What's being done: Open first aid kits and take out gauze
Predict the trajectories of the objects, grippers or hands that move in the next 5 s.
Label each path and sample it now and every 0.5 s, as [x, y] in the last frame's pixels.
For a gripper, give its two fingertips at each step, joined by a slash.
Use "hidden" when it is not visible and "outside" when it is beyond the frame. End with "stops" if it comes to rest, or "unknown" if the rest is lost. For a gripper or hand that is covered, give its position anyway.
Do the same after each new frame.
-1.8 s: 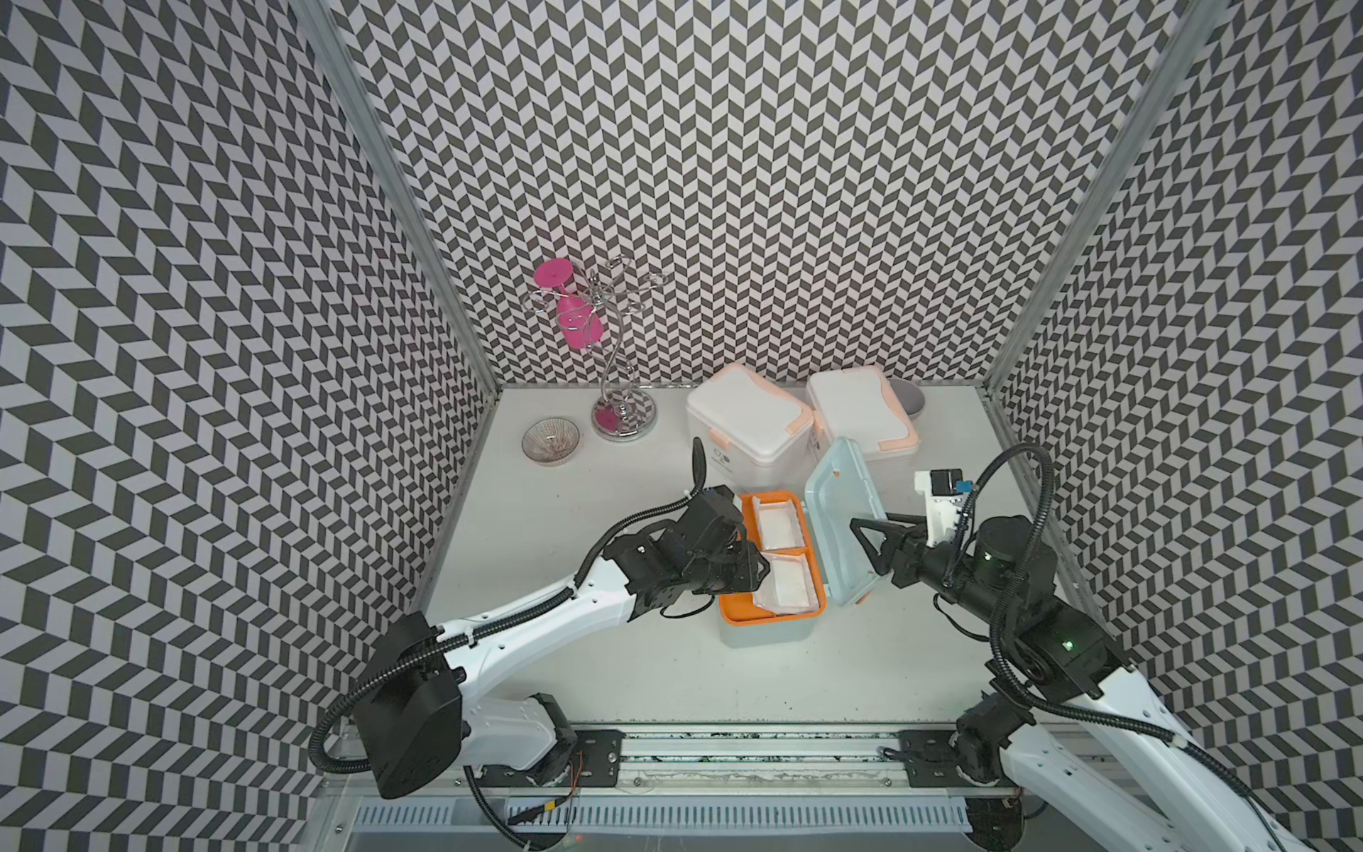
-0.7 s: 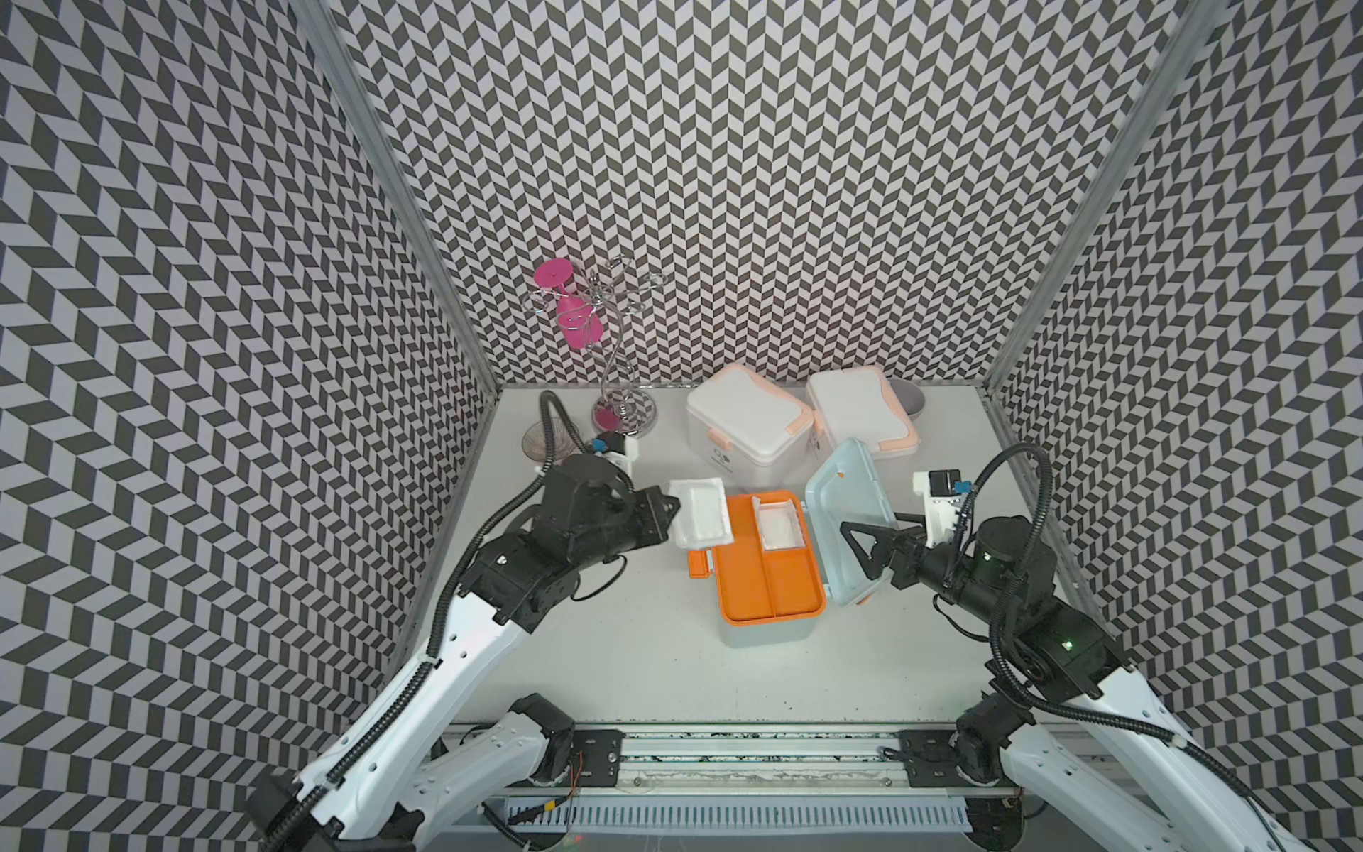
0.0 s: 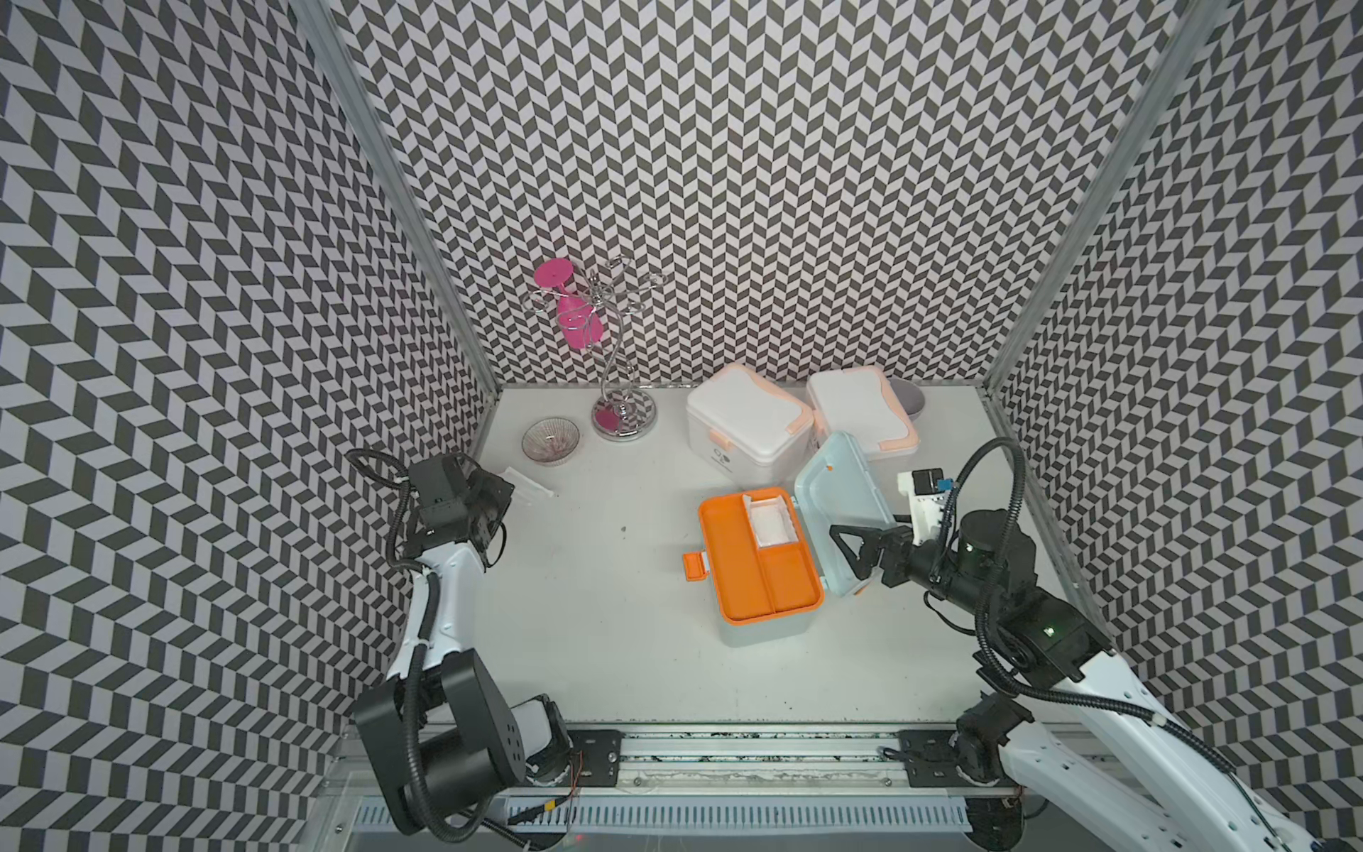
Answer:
white gauze packet: [526, 484] [496, 481] [515, 486] stops
robot's left gripper: [499, 490]/[499, 489] [468, 493]/[468, 492] [495, 493]/[495, 492] [492, 496]/[492, 496] [486, 496]/[487, 494] [480, 485]/[495, 443] [627, 461]/[665, 440] [729, 519]/[769, 509] [733, 523]/[760, 517] [746, 521]/[750, 520] [740, 502]/[741, 501]

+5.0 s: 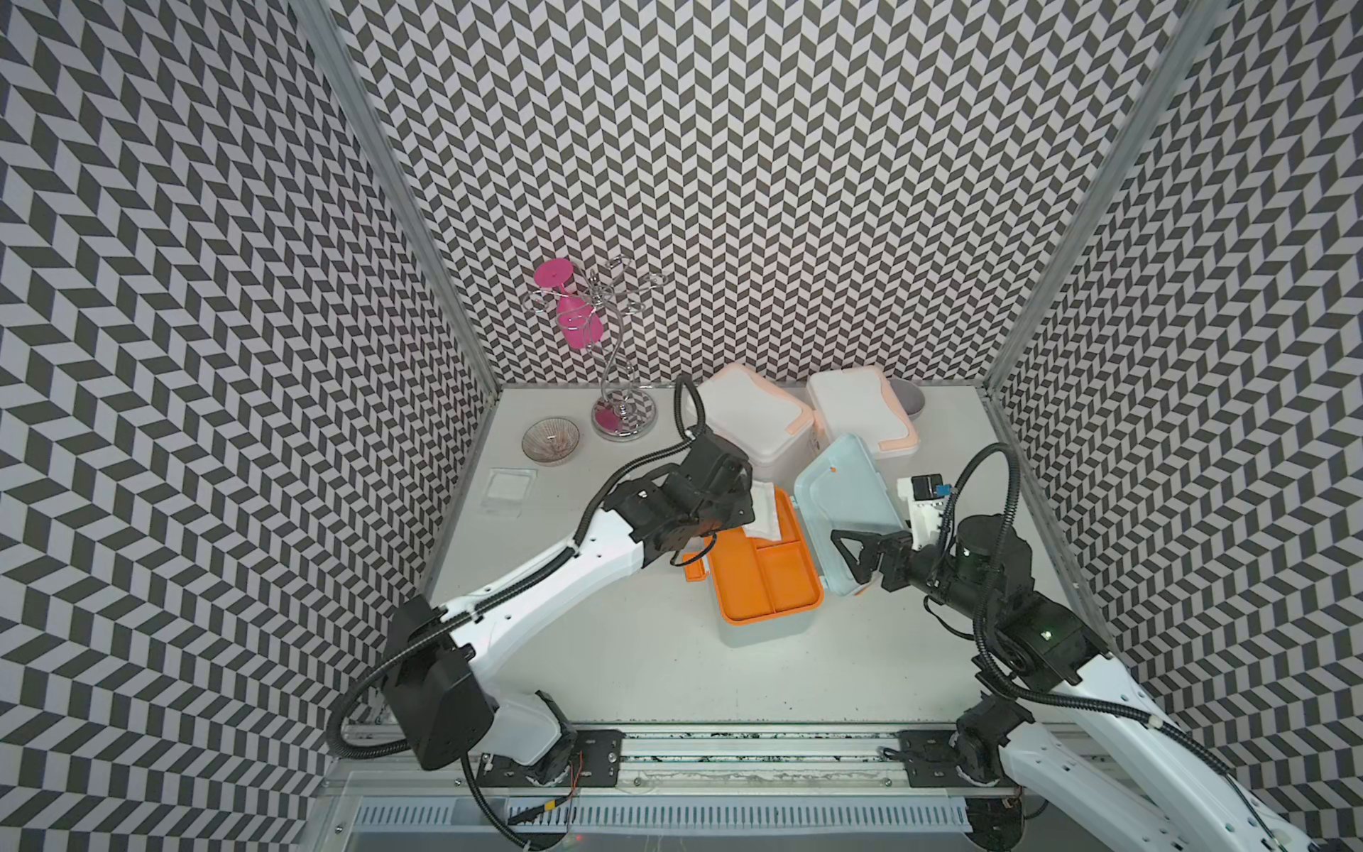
light blue first aid box: [799, 543] [799, 543] [799, 543] [799, 543] [799, 543] [798, 543] [797, 543] [791, 563] [784, 582] [782, 584] [764, 577]
orange divided tray: [760, 554] [760, 554] [760, 554] [760, 554] [760, 554] [760, 554] [758, 554] [748, 588] [747, 616] [747, 618] [719, 582]
white gauze packet: [758, 511] [636, 515] [568, 518] [572, 507] [571, 495] [562, 494] hidden [562, 494] stops
robot's left gripper: [737, 499]/[738, 499] [577, 505]/[578, 504] [543, 530]/[543, 529] [549, 527]/[549, 526] [549, 512]/[549, 511] [545, 523]/[548, 498] [582, 492]/[603, 457] [703, 503]/[739, 490] [712, 523]/[748, 517] [708, 558]/[749, 552] [692, 546]/[729, 536]

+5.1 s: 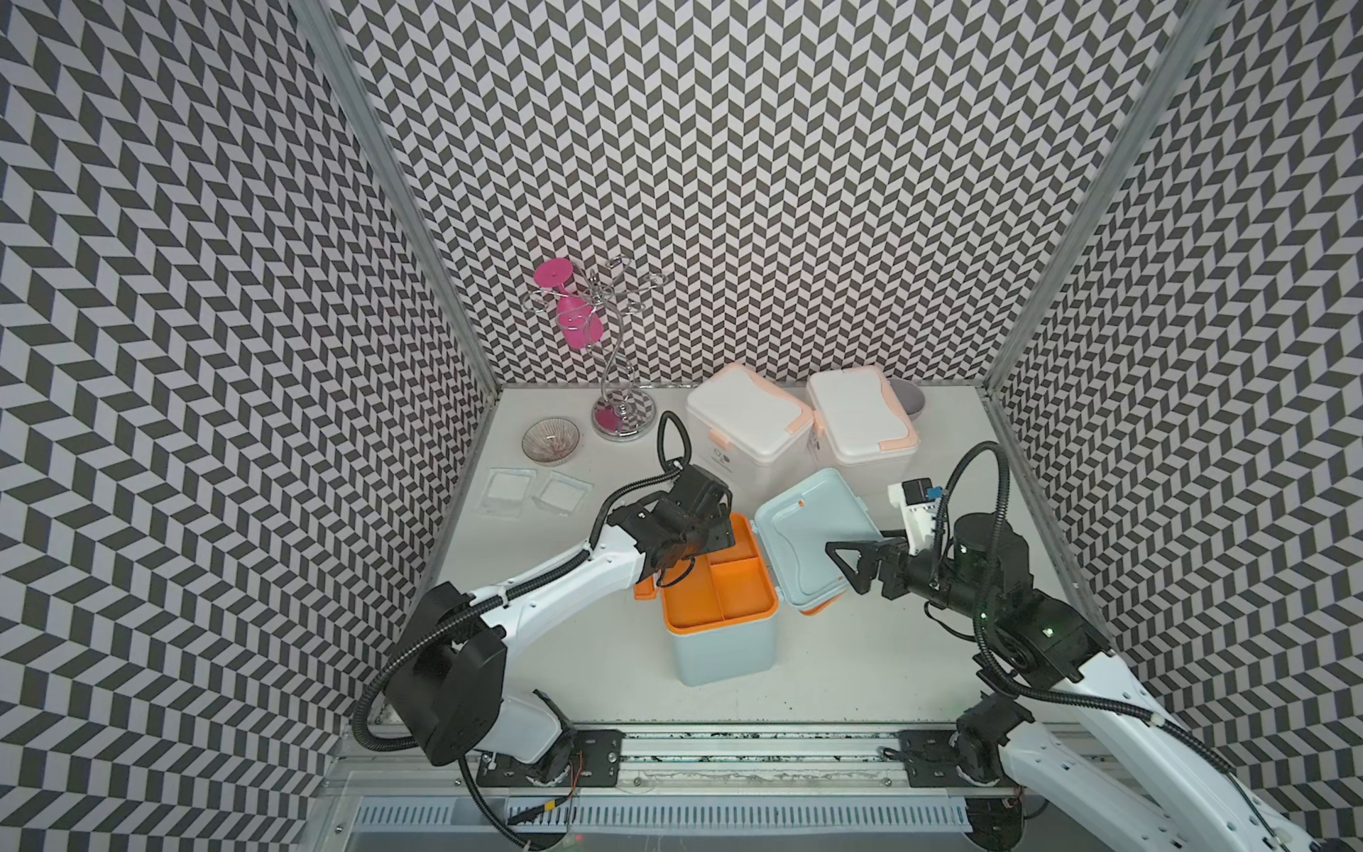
orange divided tray: [713, 575] [709, 552] [722, 590] [715, 575] [708, 561] [707, 558] [707, 555] [670, 525] [623, 489] [511, 490] [503, 494]
robot's left gripper: [690, 534]/[727, 525] [702, 518]/[736, 514] [695, 536]/[731, 531] [704, 506]/[741, 503] [687, 510]/[733, 509] [701, 518]/[719, 519] [711, 512]/[712, 513] [715, 504]/[717, 504] [656, 443]/[658, 443] [481, 443]/[482, 442] [474, 451]/[475, 450]

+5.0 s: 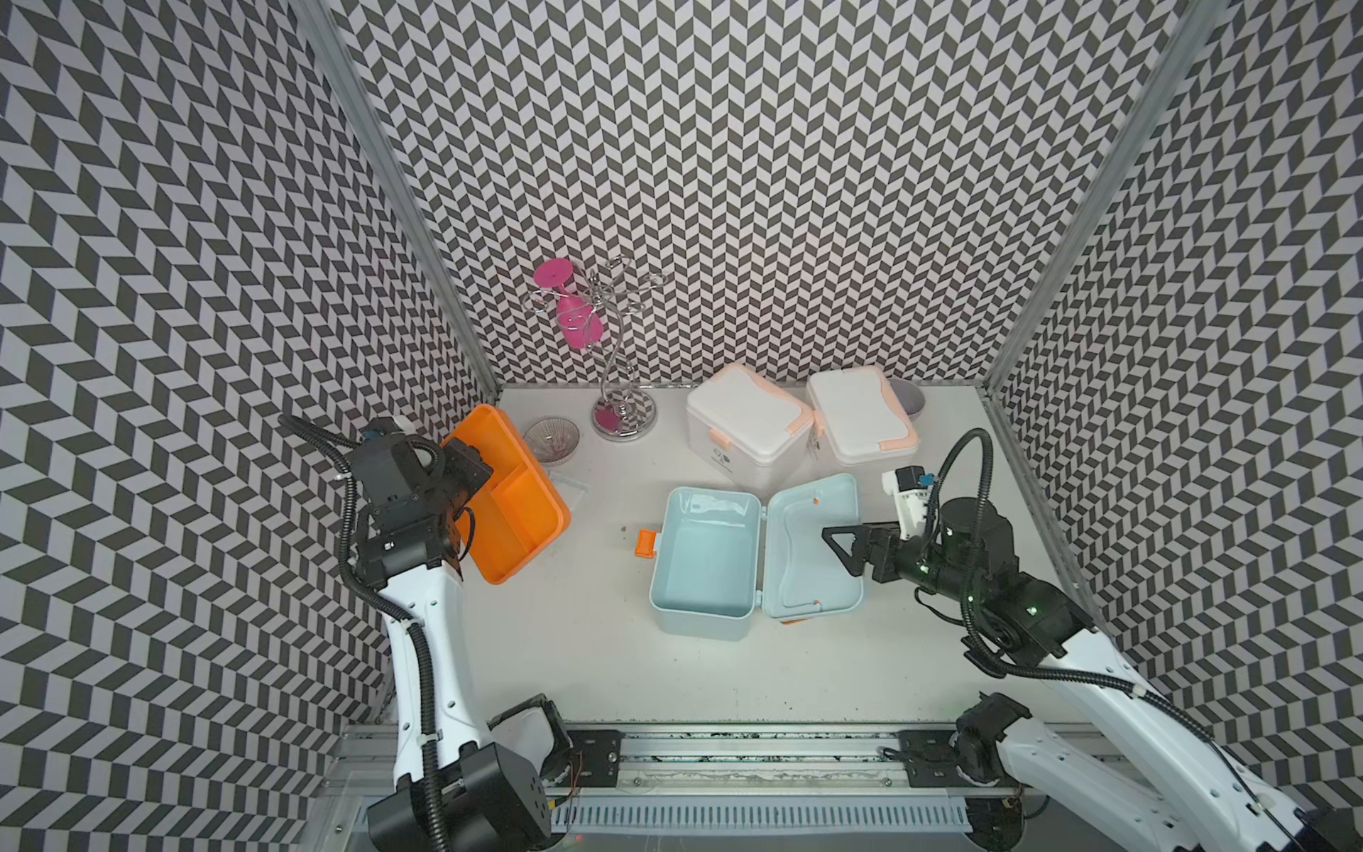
orange divided tray: [503, 494] [537, 490] [682, 536] [716, 552] stops
robot's left gripper: [474, 451]/[475, 450] [518, 444]/[519, 443] [705, 484]/[707, 484] [717, 504]/[718, 504] [715, 502]/[716, 502] [714, 503]/[715, 503] [714, 507]/[715, 507] [714, 515]/[715, 515] [704, 516]/[734, 517] [653, 519]/[710, 516] [644, 564]/[695, 559]
robot's right gripper: [823, 532]/[858, 528] [823, 532]/[859, 528] [823, 529]/[862, 527] [825, 527]/[866, 526] [825, 526]/[867, 525] [824, 526]/[866, 526] [823, 528]/[866, 529] [826, 535]/[870, 540] [829, 543]/[869, 553] [823, 546]/[861, 554] [822, 549]/[858, 557]

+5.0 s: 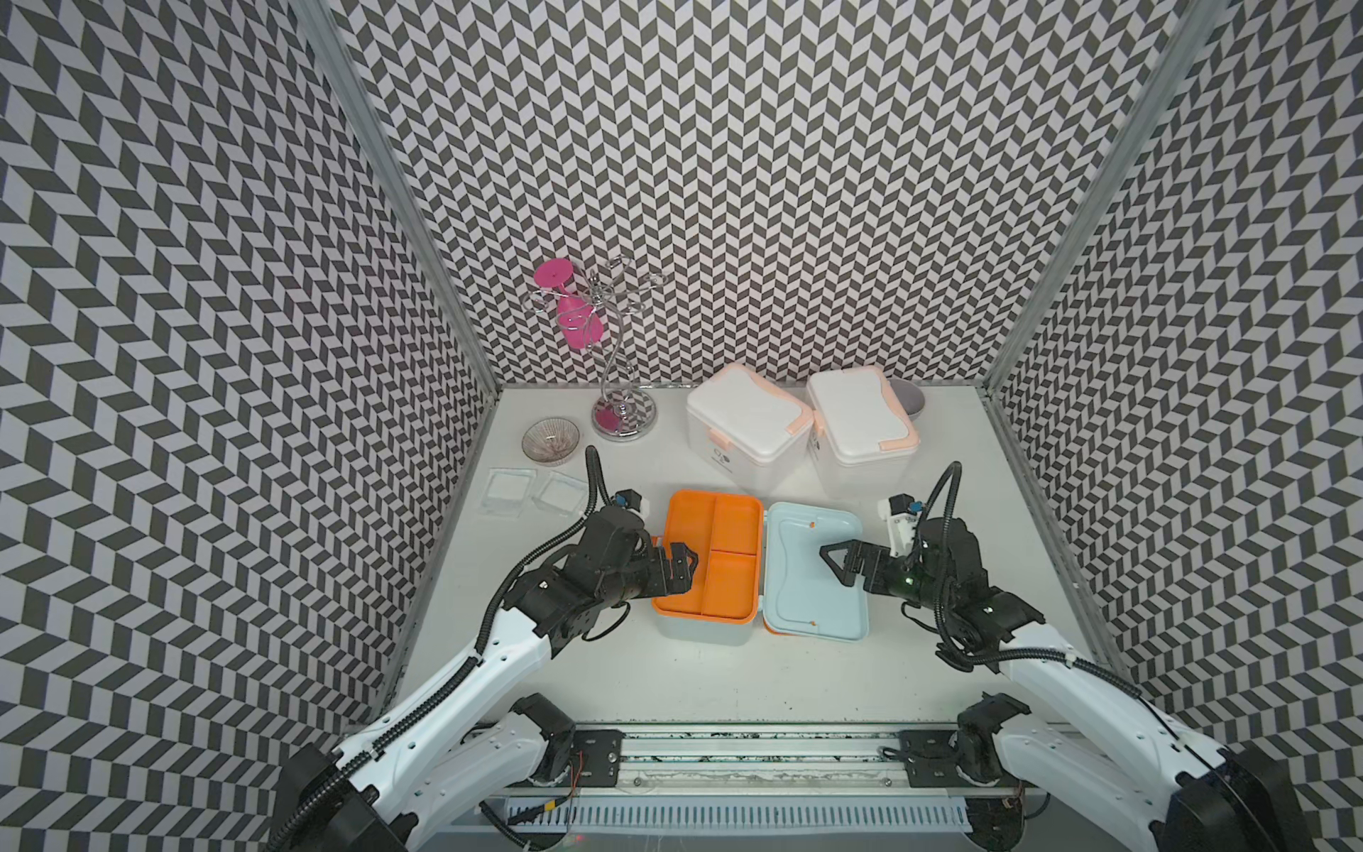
orange divided tray: [709, 556] [709, 556] [720, 556] [755, 552] [766, 552] [769, 552] hidden hidden hidden hidden hidden
robot's left gripper: [644, 564]/[695, 559] [661, 581]/[709, 576] [672, 581]/[720, 578] [706, 579]/[751, 582] [706, 567]/[747, 572] [666, 534]/[709, 528] [646, 536]/[684, 524] [671, 550]/[696, 538] [697, 561]/[720, 552] [696, 556]/[718, 547] [687, 566]/[707, 553]
robot's right gripper: [822, 549]/[858, 557] [818, 554]/[853, 564] [827, 533]/[855, 539] [824, 531]/[838, 526] [797, 531]/[812, 527] [777, 511]/[796, 515] [775, 508]/[817, 506] [771, 536]/[817, 525] [756, 540]/[801, 527] stops

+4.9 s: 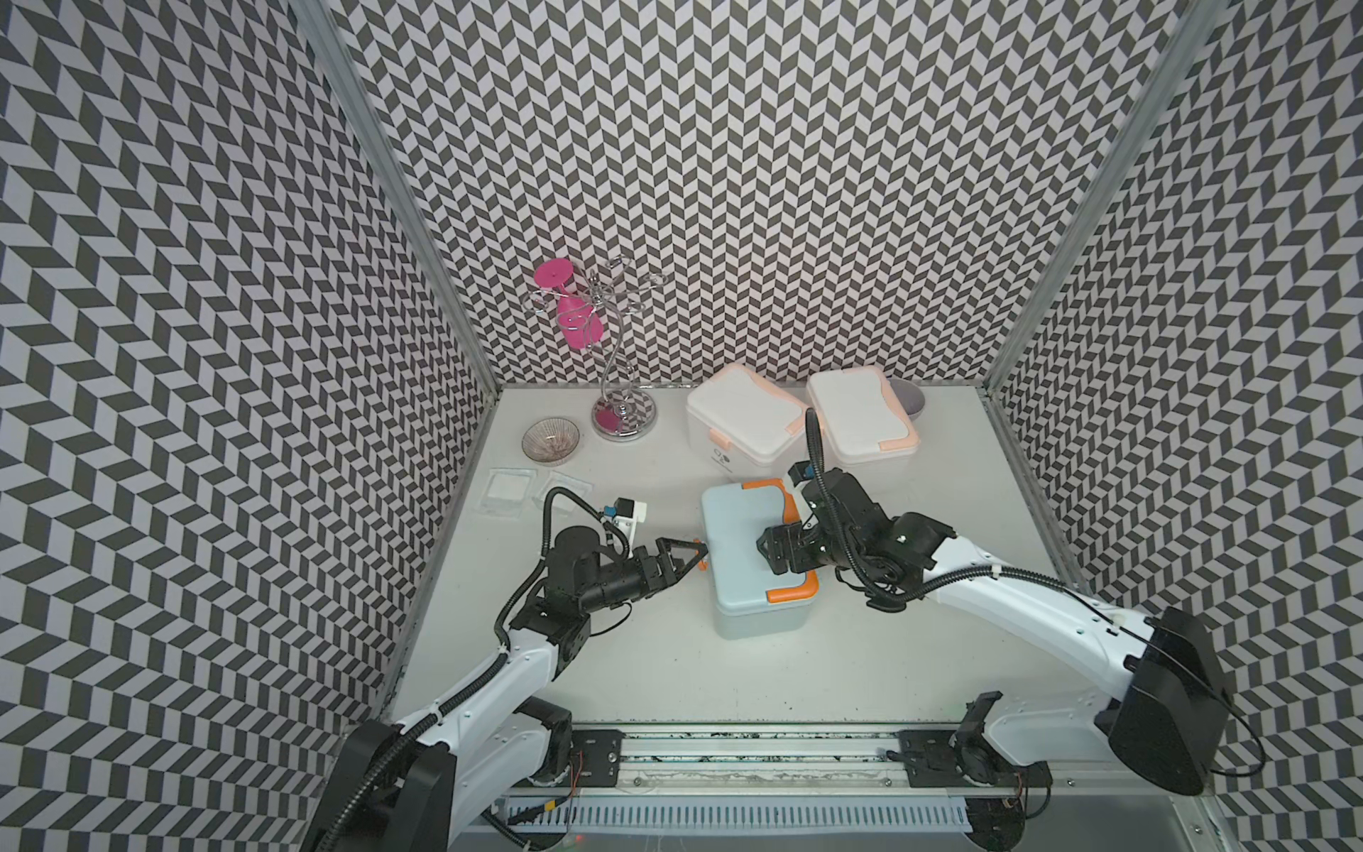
robot's left gripper: [685, 563]/[706, 550] [695, 560]/[711, 548] [704, 569]/[721, 554] [707, 566]/[723, 552] [702, 564]/[718, 550] [692, 559]/[711, 545] [696, 534]/[726, 527] [693, 541]/[726, 533] [697, 543]/[726, 535] stops

